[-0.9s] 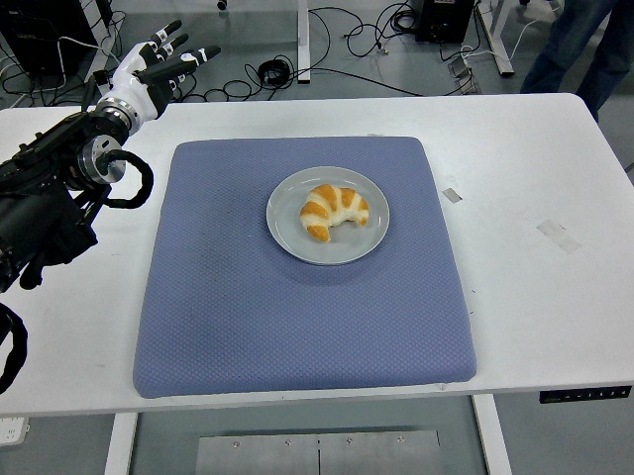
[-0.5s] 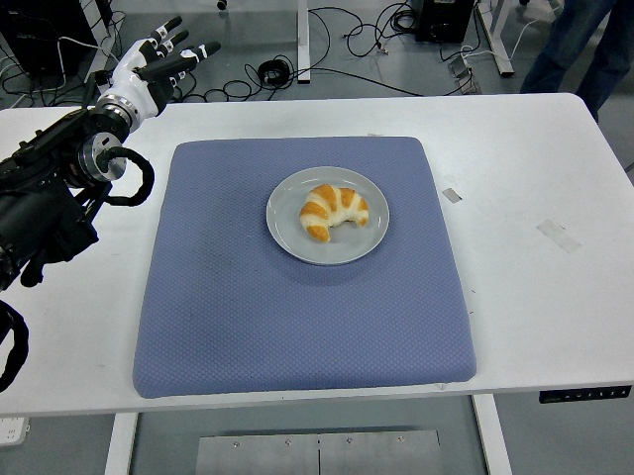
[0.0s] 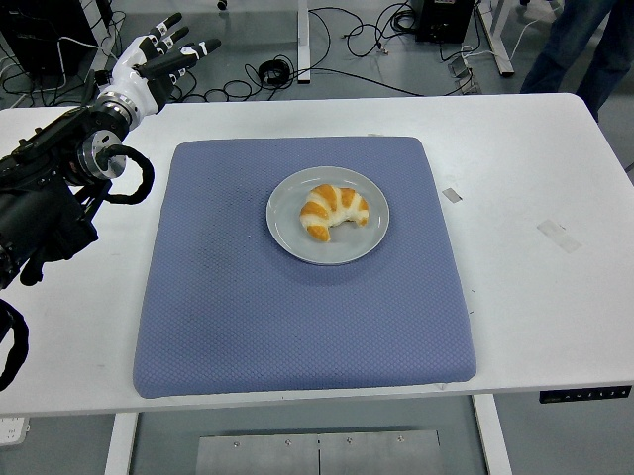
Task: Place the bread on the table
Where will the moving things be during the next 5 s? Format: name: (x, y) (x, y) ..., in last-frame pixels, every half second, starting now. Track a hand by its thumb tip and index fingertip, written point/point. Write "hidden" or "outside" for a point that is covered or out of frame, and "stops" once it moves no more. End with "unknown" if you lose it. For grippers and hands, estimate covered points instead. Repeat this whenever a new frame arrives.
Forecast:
white and black robot hand: (219, 43)/(180, 16) (249, 73)/(222, 26) (280, 108)/(272, 44) (298, 153)/(310, 86) (320, 197)/(342, 131) (326, 212)/(346, 163) (328, 214)/(347, 174) (330, 216)/(347, 174) (328, 218)/(344, 176) (329, 224)/(344, 182) (328, 218)/(340, 192)

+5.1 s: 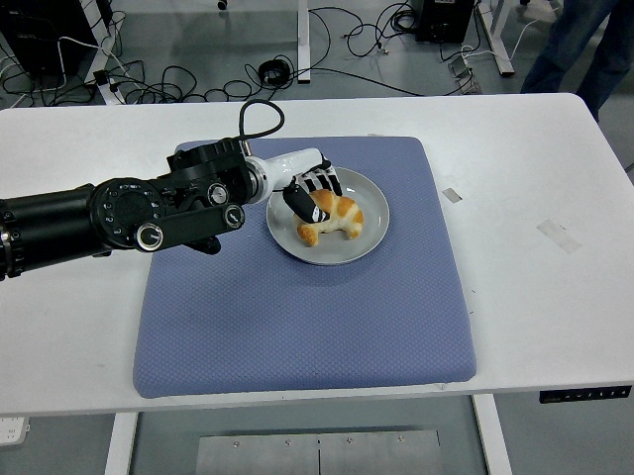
golden croissant: (329, 216) (273, 172) (242, 171) (221, 172) (218, 177) (225, 172) stops
white and black robot hand: (328, 217)/(340, 194) (273, 173)/(284, 150) (243, 172)/(252, 150) (222, 173)/(231, 151) (219, 178)/(226, 153) (228, 174)/(232, 126) (245, 166)/(236, 103) (270, 124)/(242, 69) (283, 75)/(242, 31) (238, 29)/(201, 6) (201, 8)/(167, 0)

